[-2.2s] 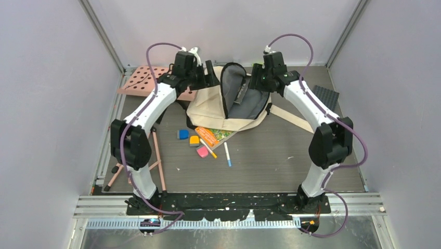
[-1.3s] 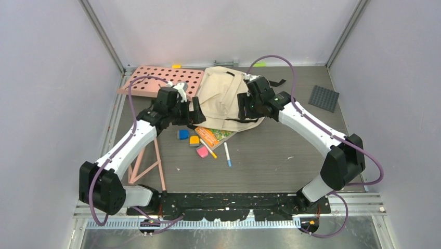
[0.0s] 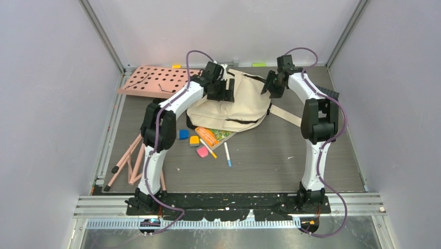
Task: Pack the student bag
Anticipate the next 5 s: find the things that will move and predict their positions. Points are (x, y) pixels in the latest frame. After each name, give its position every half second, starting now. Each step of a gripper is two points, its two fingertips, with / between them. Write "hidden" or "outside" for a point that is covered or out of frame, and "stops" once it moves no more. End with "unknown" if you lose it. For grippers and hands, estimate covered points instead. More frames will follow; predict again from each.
cream backpack: (229, 103) (230, 105) (233, 112) (235, 117) stops
orange and green book: (218, 130) (219, 132) (223, 143) (225, 151) stops
white marker with blue cap: (227, 154) (228, 157) (232, 168) (234, 175) stops
white marker with yellow cap: (208, 149) (209, 151) (208, 157) (208, 161) stops
robot's left gripper: (221, 100)/(234, 101) (226, 106)/(226, 106) (230, 118)/(231, 118) (230, 120)/(231, 120) (230, 120)/(231, 120) (230, 120)/(230, 120) (211, 93)/(223, 91) (203, 84)/(215, 82) (202, 87)/(213, 84) (210, 87)/(211, 86) (210, 86)/(210, 85)
robot's right gripper: (261, 94)/(269, 97) (265, 98)/(265, 98) (267, 93)/(271, 95) (249, 86)/(256, 89) (246, 90)/(251, 92) (247, 94)/(248, 94) (248, 93)/(248, 93) (249, 93)/(249, 93) (249, 93)/(249, 93) (254, 90)/(254, 90) (267, 93)/(267, 93)

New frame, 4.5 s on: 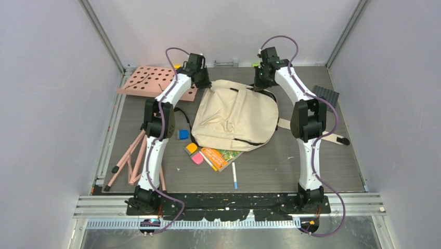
robot's left gripper: (210, 87)/(211, 86) (209, 86)/(210, 85) (208, 85)/(208, 85) (208, 75)/(222, 75) (239, 88)/(251, 94) (236, 87)/(247, 92) (241, 87)/(241, 88) (242, 81)/(243, 81) (236, 81)/(247, 82) (251, 89)/(263, 84) (261, 104)/(272, 97)
robot's right gripper: (255, 90)/(255, 90) (268, 94)/(268, 94) (281, 101)/(281, 101) (273, 101)/(273, 101) (271, 101)/(271, 101) (270, 101)/(270, 101) (278, 100)/(278, 100) (281, 107)/(281, 107) (280, 109)/(280, 109) (277, 108)/(277, 108) (277, 107)/(277, 107)

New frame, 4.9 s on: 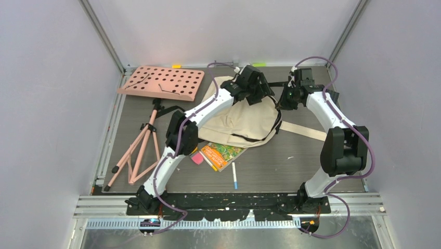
robot's left gripper: (261, 100)/(273, 94) (262, 106)/(272, 99) (270, 102)/(271, 101) (270, 98)/(270, 98) (269, 95)/(270, 95) (264, 94)/(267, 92) (262, 94)/(269, 88) (272, 105)/(279, 100) (276, 102)/(277, 101) (277, 101)/(277, 101) (276, 95)/(277, 95)
robot's right gripper: (277, 108)/(277, 108) (277, 108)/(277, 108) (278, 109)/(278, 109) (285, 114)/(285, 114) (283, 117)/(283, 117) (280, 113)/(280, 113) (276, 112)/(276, 112) (279, 110)/(279, 110) (282, 113)/(282, 113) (286, 116)/(286, 116) (283, 121)/(283, 121)

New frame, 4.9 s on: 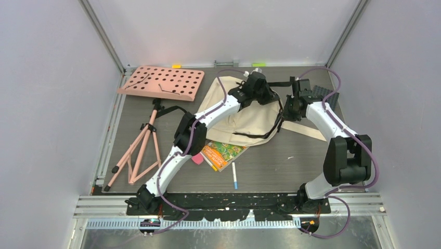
robot's left gripper: (277, 97)/(277, 97) (266, 82)/(267, 82) (256, 84)/(262, 79) (260, 100)/(269, 95) (270, 112)/(280, 109) (272, 115)/(279, 113) (278, 112)/(278, 111) (276, 109)/(277, 108) (263, 102)/(270, 101) (236, 97)/(245, 95) (230, 118)/(240, 117)
robot's right gripper: (284, 119)/(284, 119) (278, 129)/(278, 129) (274, 129)/(274, 129) (274, 124)/(274, 124) (274, 124)/(274, 124) (273, 124)/(273, 124) (271, 123)/(271, 123) (262, 124)/(262, 124) (255, 122)/(255, 122) (257, 124)/(257, 124) (258, 114)/(262, 116)

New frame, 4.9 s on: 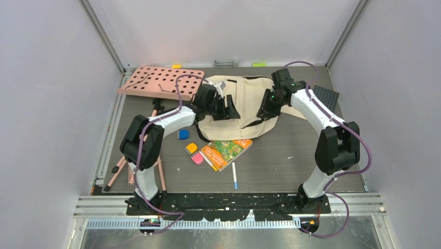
robot's left gripper: (230, 118)/(240, 116) (242, 115)/(251, 115) (255, 116)/(262, 115) (260, 115)/(264, 115) (263, 117)/(263, 117) (261, 117)/(261, 117) (255, 120)/(255, 120) (254, 117)/(254, 117) (254, 117)/(254, 117) (252, 122)/(252, 122) (251, 123)/(251, 123)
robot's right gripper: (257, 115)/(262, 117) (263, 106)/(270, 111) (273, 112)/(282, 117) (273, 115)/(281, 121) (269, 118)/(276, 123) (271, 121)/(271, 121) (272, 120)/(272, 120) (270, 119)/(276, 123) (260, 130)/(261, 130) (265, 132)/(265, 132) (268, 132)/(275, 134)

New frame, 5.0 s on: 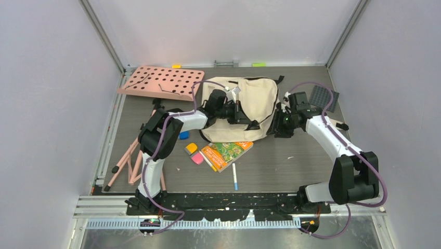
robot's left gripper: (251, 122)/(251, 122) (256, 125)/(256, 125) (255, 126)/(255, 126) (253, 125)/(253, 125) (242, 125)/(242, 125) (257, 115)/(262, 118) (257, 124)/(261, 129) (260, 124)/(264, 128) (263, 126)/(264, 127) (259, 128)/(260, 129) (256, 130)/(256, 130)
robot's right gripper: (268, 133)/(274, 136) (268, 119)/(275, 124) (272, 119)/(272, 119) (276, 118)/(276, 119) (281, 116)/(282, 117) stops

